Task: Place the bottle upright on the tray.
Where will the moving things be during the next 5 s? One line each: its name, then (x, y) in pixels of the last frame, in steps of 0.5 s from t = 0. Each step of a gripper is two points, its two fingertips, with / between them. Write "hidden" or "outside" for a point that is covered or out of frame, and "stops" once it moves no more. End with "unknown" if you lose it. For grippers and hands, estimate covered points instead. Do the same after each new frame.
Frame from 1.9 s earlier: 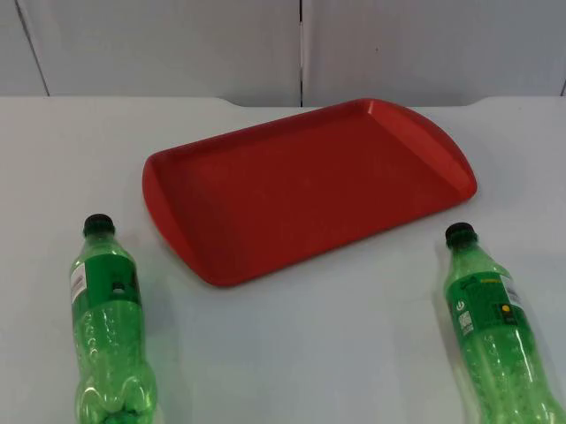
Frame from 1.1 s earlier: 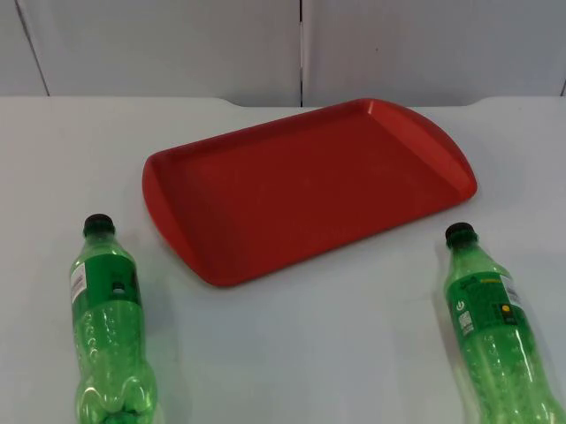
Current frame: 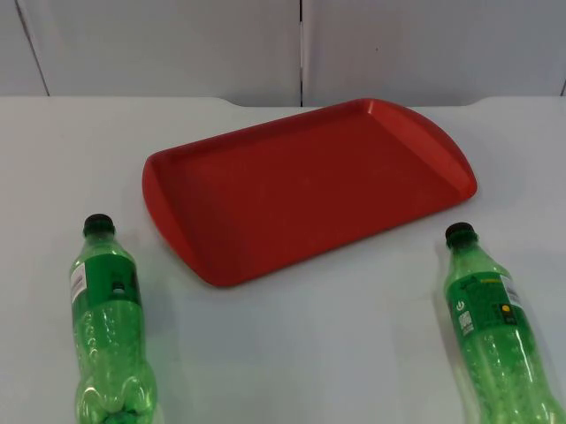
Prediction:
green plastic soda bottle: (110, 325) (110, 325) (110, 325) (110, 325) (110, 325) (110, 325) (110, 325) (110, 325) (111, 325) (112, 320) (117, 293)
robot's left gripper: outside outside outside outside/(3, 149) (17, 219)/(120, 201) (58, 247)/(150, 230) (51, 288)/(142, 267) (65, 315)/(151, 295) (78, 300)/(149, 287) (88, 296)/(140, 287) (92, 250)/(144, 242)

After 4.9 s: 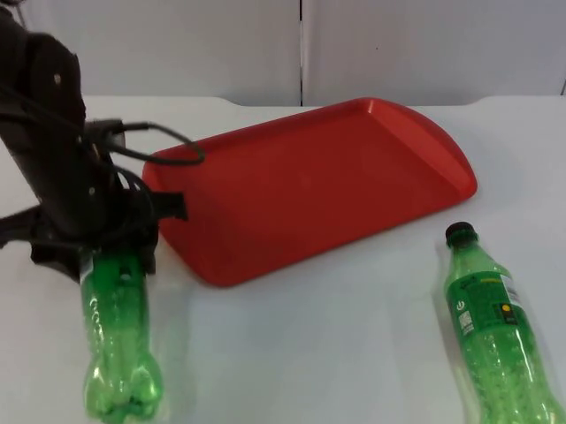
green plastic soda bottle: (116, 307) (121, 238) (119, 133) (183, 35) (201, 29) (220, 23) (240, 54) (250, 108) (253, 118) stops
robot's left gripper: (92, 278)/(144, 269) (87, 197)/(141, 191) (81, 89)/(136, 83) outside outside outside outside/(268, 18) (237, 71)/(277, 90) (238, 81)/(278, 97) (226, 77)/(291, 103) (217, 91)/(283, 113)

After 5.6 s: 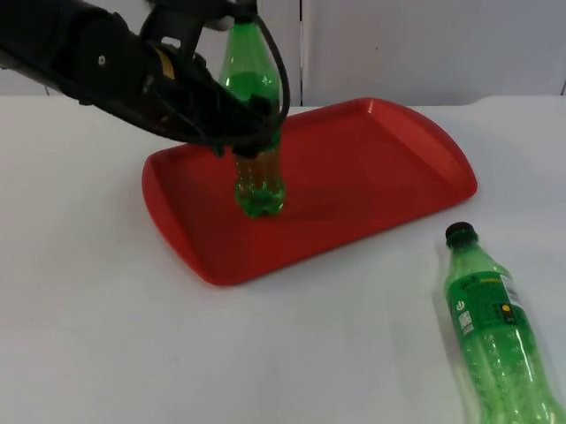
robot's left gripper: (191, 117)/(259, 137) (157, 140)/(233, 157) (109, 128)/(197, 137) (45, 27)/(149, 30) outside outside outside stops

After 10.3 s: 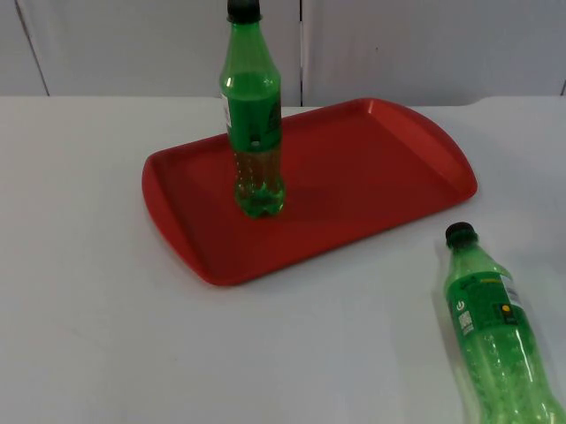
green plastic soda bottle: (497, 338) (497, 338) (497, 338) (497, 338) (497, 338) (499, 338) (502, 332) (503, 282) (519, 90) (536, 19) (522, 2)
robot's right gripper: outside (547, 262)/outside (478, 299)/outside (448, 284)/(541, 287) (445, 322)/(529, 323) (459, 325)/(509, 326) (460, 324)/(506, 325) (457, 255)/(503, 255) (469, 66)/(517, 65) outside outside

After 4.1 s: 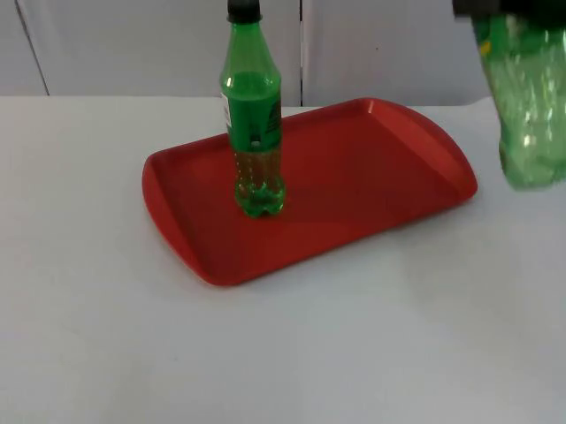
green plastic soda bottle: (523, 49) (540, 12) (515, 1) (451, 4) (416, 4) (390, 16) (369, 49) (367, 82) stops
robot's right gripper: outside outside outside outside outside outside (342, 19)/(370, 10) (340, 62)/(366, 53) (339, 63)/(366, 54) (333, 68)/(370, 54) (322, 72)/(372, 53)

